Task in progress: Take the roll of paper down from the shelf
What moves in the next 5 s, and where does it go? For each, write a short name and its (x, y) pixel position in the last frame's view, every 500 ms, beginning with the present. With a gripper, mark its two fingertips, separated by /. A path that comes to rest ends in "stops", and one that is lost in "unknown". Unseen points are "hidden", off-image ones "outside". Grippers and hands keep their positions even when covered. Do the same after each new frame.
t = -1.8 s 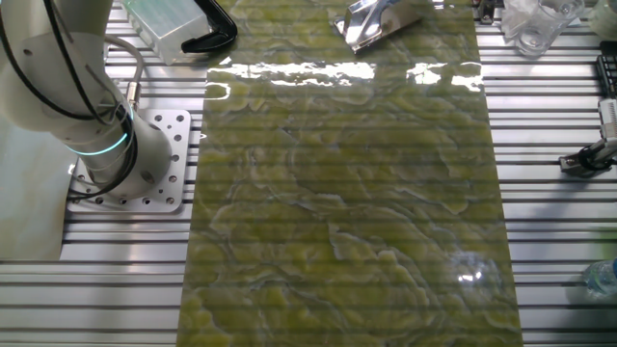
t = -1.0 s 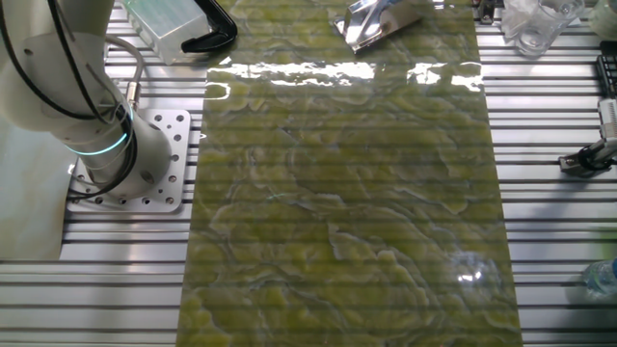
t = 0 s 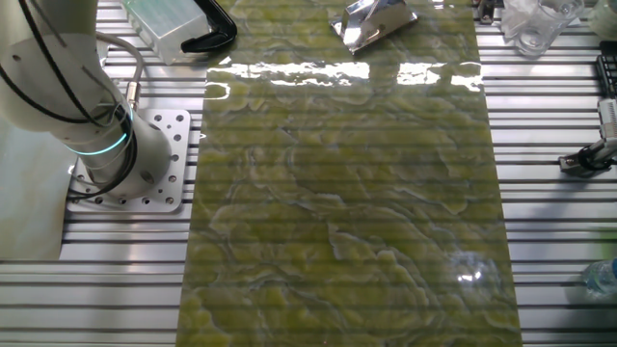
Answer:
white paper roll: hidden hidden hidden hidden hidden hidden (416, 32) (410, 42) (407, 44) (410, 43) (409, 57)
gripper: outside outside outside outside outside outside/(414, 20) (400, 24)/(420, 48) (391, 35)/(411, 58) (391, 35)/(410, 60) (396, 32)/(407, 61) (398, 43)/(401, 72)

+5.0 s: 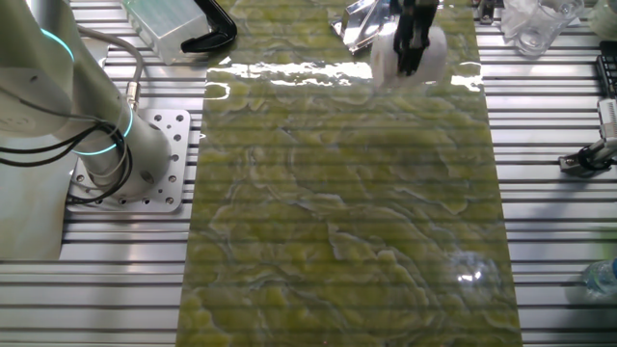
white paper roll: (409, 57) (400, 94) (402, 102) (401, 105) (397, 111) (390, 119) (383, 128) (386, 147) stops
gripper: (398, 51)/(399, 80) (390, 87)/(392, 115) (391, 92)/(397, 119) (390, 94)/(395, 121) (390, 94)/(395, 122) (390, 89)/(397, 124) (392, 85)/(402, 125) (397, 81)/(410, 125) (409, 61)/(421, 99) (411, 54)/(416, 76) (413, 66)/(413, 68)

